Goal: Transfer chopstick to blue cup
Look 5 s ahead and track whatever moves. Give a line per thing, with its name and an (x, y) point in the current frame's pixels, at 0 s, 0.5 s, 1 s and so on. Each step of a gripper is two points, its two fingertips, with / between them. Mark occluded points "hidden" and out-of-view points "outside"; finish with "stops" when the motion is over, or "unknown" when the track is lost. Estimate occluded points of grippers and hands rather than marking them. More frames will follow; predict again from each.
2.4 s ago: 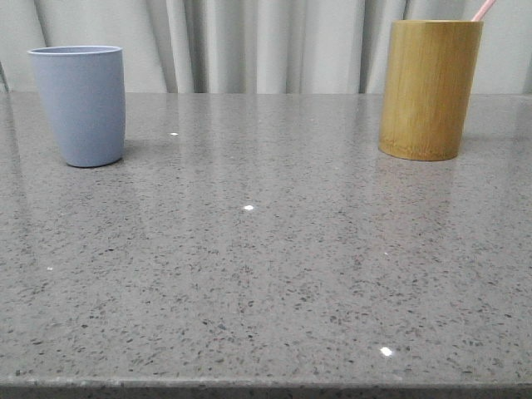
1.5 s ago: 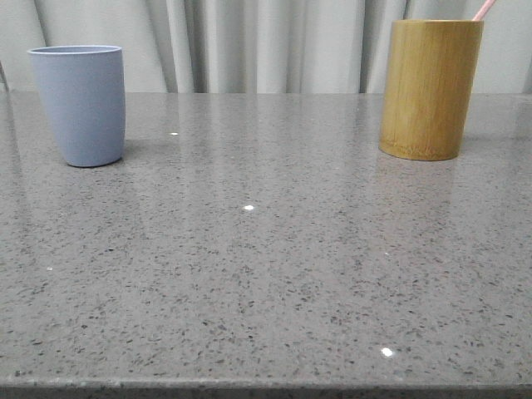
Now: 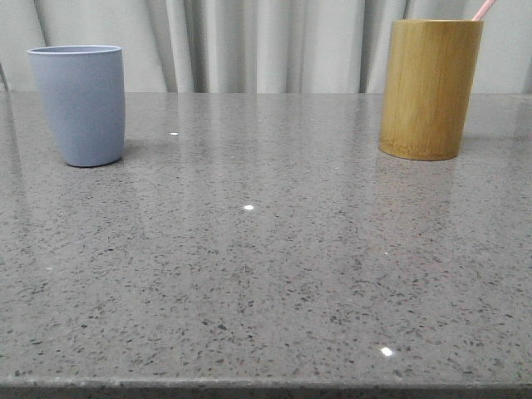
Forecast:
blue cup: (82, 105) (82, 105) (82, 105) (82, 105) (82, 105) (92, 91) (136, 64) (235, 67) (247, 92) (253, 102) (255, 102)
black gripper: outside outside outside outside (5, 65)/(80, 62) (28, 62)/(69, 55) (83, 38)/(100, 29) (190, 39)/(208, 32) (205, 60)/(223, 54) outside outside

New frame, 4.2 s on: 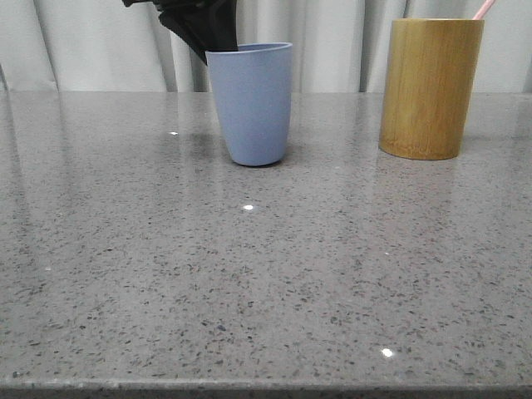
pink chopstick: (460, 47) (460, 47) (460, 47) (460, 47) (460, 47) (460, 47) (460, 47) (460, 47) (461, 42) (467, 20) (428, 3)

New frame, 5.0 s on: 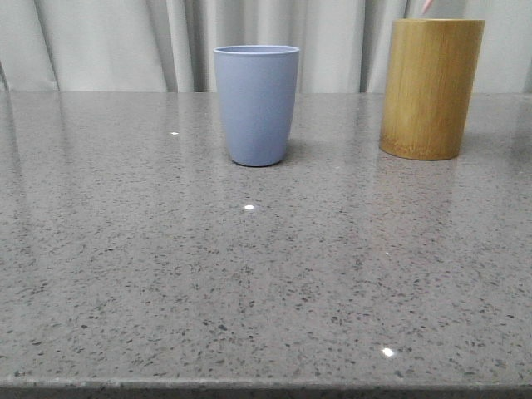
pink chopstick: (428, 3) (350, 7) (281, 13) (290, 43) (290, 48) stops

